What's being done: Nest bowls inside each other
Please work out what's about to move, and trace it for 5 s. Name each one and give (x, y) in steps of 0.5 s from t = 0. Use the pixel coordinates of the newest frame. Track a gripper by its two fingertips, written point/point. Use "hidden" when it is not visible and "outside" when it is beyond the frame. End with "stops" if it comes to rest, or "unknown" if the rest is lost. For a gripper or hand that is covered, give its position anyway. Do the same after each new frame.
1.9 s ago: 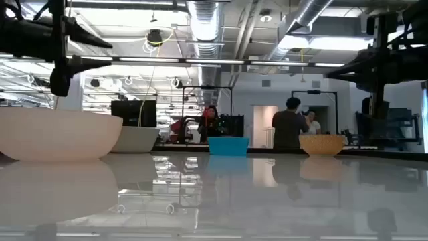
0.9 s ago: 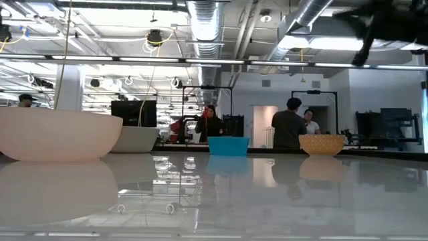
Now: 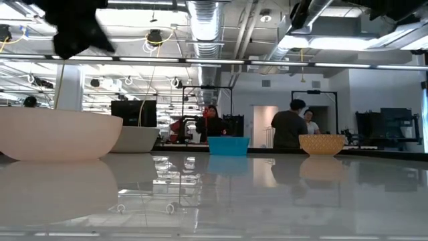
translucent peach bowl: (56, 134) (56, 134) (169, 136) (188, 137) (196, 137) (196, 137) (210, 126) (267, 96) (346, 57) (425, 19) hidden
left gripper: (115, 52)/(86, 44) (82, 133)/(70, 134) (219, 125)/(213, 127) outside outside outside outside outside outside outside outside
right gripper: outside outside outside outside (255, 17)/(241, 43) (244, 85)/(233, 87) (230, 120)/(227, 112) outside outside outside outside

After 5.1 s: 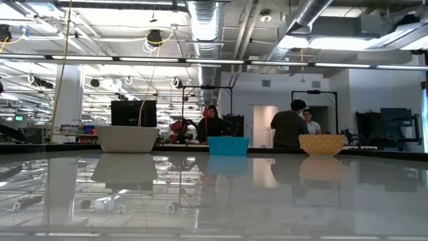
translucent peach bowl: hidden (391, 80) (276, 104) (242, 110) (238, 110) (237, 110) (237, 116) (237, 120) stops
large pink bowl: hidden (389, 121) (276, 130) (242, 130) (238, 129) stops
left gripper: outside outside outside outside outside outside outside (132, 48)/(123, 42) (141, 78)/(138, 72) (149, 130)/(143, 125) (153, 136)/(150, 133)
right gripper: outside (384, 19)/(391, 23) (263, 84)/(267, 82) (225, 94)/(229, 92) (212, 65)/(216, 67) (194, 61)/(220, 67) (186, 78)/(232, 86) (211, 35)/(231, 44) (265, 12)/(268, 20) (317, 23)/(317, 31) (347, 5)/(345, 16)

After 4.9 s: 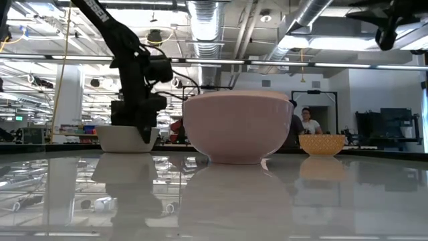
translucent peach bowl: (237, 120) (237, 120) (237, 120) (237, 120) (237, 116) (237, 110) (240, 98) (241, 97) (241, 102) (241, 107) (241, 111)
grey bowl: (127, 139) (157, 123) (191, 44) (216, 50) (232, 82) (237, 88) (240, 86) (241, 88) (241, 93) (241, 97) (241, 102)
left gripper: (147, 143)/(144, 139) (178, 105)/(171, 107) (186, 2)/(182, 9) (219, 33)/(216, 34) (232, 76)/(230, 73) (244, 72)/(240, 72) (242, 57)/(235, 59) (245, 23)/(235, 24) outside outside outside
right gripper: (348, 5)/(346, 16) (344, 8)/(344, 18) (343, 17)/(343, 27) (335, 23)/(334, 34) (340, 13)/(338, 26) (346, 8)/(342, 20) (348, 3)/(345, 16) (348, 3)/(345, 15) (342, 22)/(340, 34) (334, 47)/(334, 57) (327, 72)/(328, 81)

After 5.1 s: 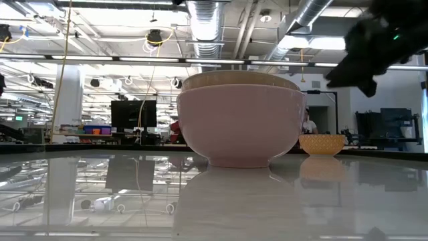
orange patterned bowl: (322, 145) (322, 145) (322, 145) (319, 136) (300, 87) (261, 45) (233, 42) (236, 82) (243, 90) hidden hidden
right gripper: (325, 77)/(327, 86) (313, 111)/(309, 108) (317, 140)/(318, 136) (319, 125)/(319, 126) (305, 65)/(304, 70) (270, 19)/(270, 20) (223, 23)/(229, 23) (218, 74)/(223, 72) (225, 83)/(234, 80) (210, 63)/(219, 66) (195, 43)/(205, 52)

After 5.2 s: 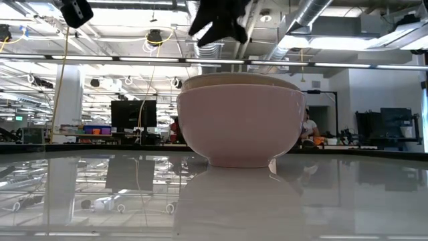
small blue bowl: hidden hidden hidden hidden hidden hidden (249, 49) (255, 31) (252, 60) hidden hidden
right gripper: (189, 35)/(199, 46) (205, 68)/(212, 74) (222, 102)/(226, 101) (231, 130)/(234, 126) (234, 129)/(235, 127) (237, 85)/(239, 86) (237, 19)/(241, 25) (242, 3)/(248, 6) (232, 50)/(239, 50) (214, 58)/(226, 73) outside

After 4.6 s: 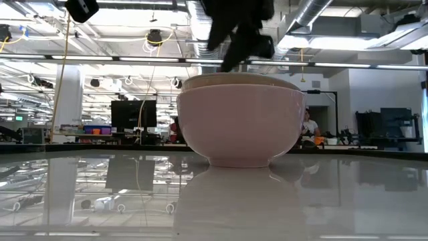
left gripper: outside outside outside (107, 33)/(107, 36) (120, 67)/(118, 69) (119, 75)/(118, 78) (119, 83)/(117, 86) (118, 90)/(117, 93) stops
right gripper: (209, 50)/(223, 72) outside outside (322, 26)/(324, 28) (314, 64)/(314, 68) (324, 85)/(325, 89) (334, 106)/(336, 110) (342, 123)/(345, 127) stops

